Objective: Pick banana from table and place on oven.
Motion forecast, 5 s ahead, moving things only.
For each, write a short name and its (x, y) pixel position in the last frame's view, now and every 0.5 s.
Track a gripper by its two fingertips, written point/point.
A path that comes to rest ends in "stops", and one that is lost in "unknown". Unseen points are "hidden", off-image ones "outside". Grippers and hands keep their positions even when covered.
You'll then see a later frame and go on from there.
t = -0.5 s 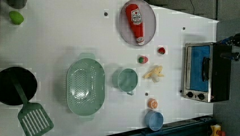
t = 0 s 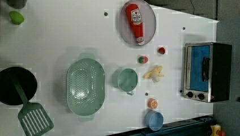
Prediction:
peeled toy banana: (155, 74) (155, 74) (155, 74) (155, 74) (155, 74) (154, 74) (153, 74) (165, 69) (205, 73) (225, 74) (233, 74)
black robot gripper: outside outside (172, 74)/(181, 87) (166, 73)/(175, 86) (156, 72)/(165, 83) (152, 71)/(159, 79) (152, 72)/(157, 77) (165, 66)/(171, 72) (207, 69)/(214, 76) (225, 70)/(233, 78) outside

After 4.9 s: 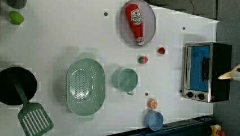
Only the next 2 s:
peeled toy banana: (234, 74) (229, 75) (224, 76) (222, 77) (222, 77)

